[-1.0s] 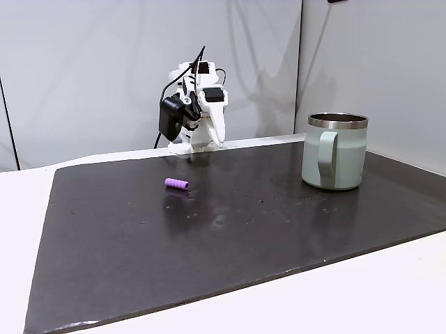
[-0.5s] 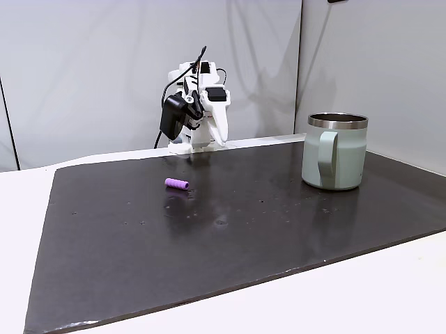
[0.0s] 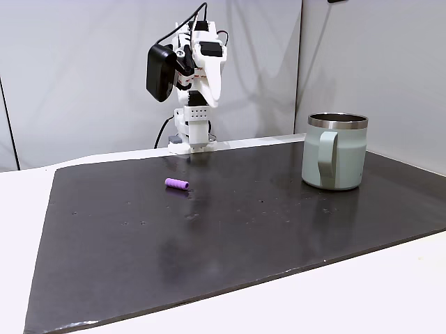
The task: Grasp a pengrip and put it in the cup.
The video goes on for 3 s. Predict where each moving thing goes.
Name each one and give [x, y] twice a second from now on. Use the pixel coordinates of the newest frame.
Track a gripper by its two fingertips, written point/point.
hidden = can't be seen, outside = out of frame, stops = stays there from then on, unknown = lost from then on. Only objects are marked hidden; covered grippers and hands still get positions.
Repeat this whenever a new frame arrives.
purple pen grip: [177, 184] [177, 184] [177, 184] [177, 184] [178, 183] [202, 150] [256, 111]
white robot gripper: [216, 101]/[215, 106] [201, 142]/[201, 141] [189, 170]/[191, 162] [179, 184]/[183, 173] [175, 188]/[179, 180] [200, 155]/[201, 150] [258, 114]/[253, 110]

